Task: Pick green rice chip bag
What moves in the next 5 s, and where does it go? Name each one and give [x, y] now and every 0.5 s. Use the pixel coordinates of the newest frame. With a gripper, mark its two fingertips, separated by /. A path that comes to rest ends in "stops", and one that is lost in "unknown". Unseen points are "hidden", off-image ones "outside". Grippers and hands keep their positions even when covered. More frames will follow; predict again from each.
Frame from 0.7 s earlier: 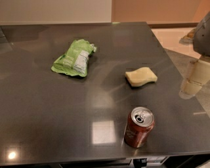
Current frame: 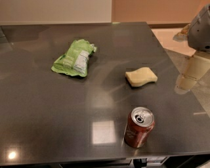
robot gripper: [180, 91]/[175, 38] [159, 78]/[155, 31] [136, 68]/[135, 26] [123, 62]/[119, 24] [110, 57]/[106, 24] [99, 54]/[96, 24] [89, 54]/[89, 25] [81, 55]/[84, 29] [76, 56]/[82, 34] [73, 57]/[82, 37] [72, 58]/[81, 39]

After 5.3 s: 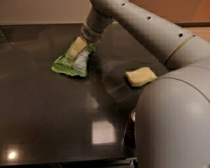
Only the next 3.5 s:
green rice chip bag: [75, 59] [74, 59] [74, 60] [73, 60] [73, 61] [73, 64] [70, 71] [70, 71]
robot gripper: [71, 58]/[81, 40] [71, 62]/[79, 47] [74, 63]/[79, 53] [78, 62]/[80, 57] [82, 61]/[83, 58] [88, 54]/[87, 52] [94, 48]/[91, 44] [97, 42]/[95, 38]

